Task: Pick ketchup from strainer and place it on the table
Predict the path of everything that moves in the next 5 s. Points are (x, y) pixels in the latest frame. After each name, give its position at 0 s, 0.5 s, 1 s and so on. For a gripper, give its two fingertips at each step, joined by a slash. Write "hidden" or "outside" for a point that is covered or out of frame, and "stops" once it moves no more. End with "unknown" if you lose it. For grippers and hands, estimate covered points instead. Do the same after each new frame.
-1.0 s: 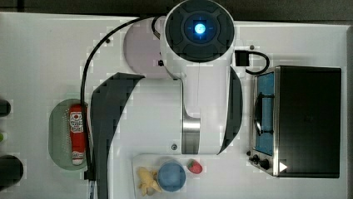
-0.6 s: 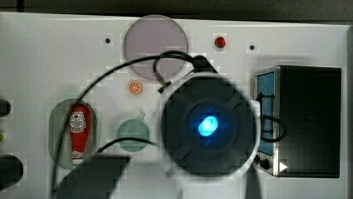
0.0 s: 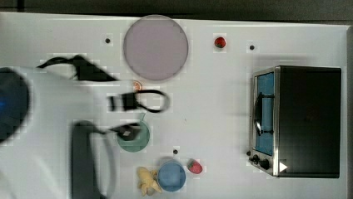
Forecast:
red ketchup bottle: hidden (79, 132) (79, 132) (79, 132) (79, 132) (79, 132) (80, 131) (70, 123) (82, 104) (103, 84) hidden
gripper: (128, 125)/(96, 104) (80, 134)/(48, 123) (63, 143)/(32, 138) (74, 140)/(47, 140) (84, 132)/(60, 131) (90, 132)/(68, 130) (84, 130)/(69, 128) (78, 130)/(61, 125) (60, 116)/(39, 109) (123, 81)/(102, 75) (206, 80)/(189, 73)

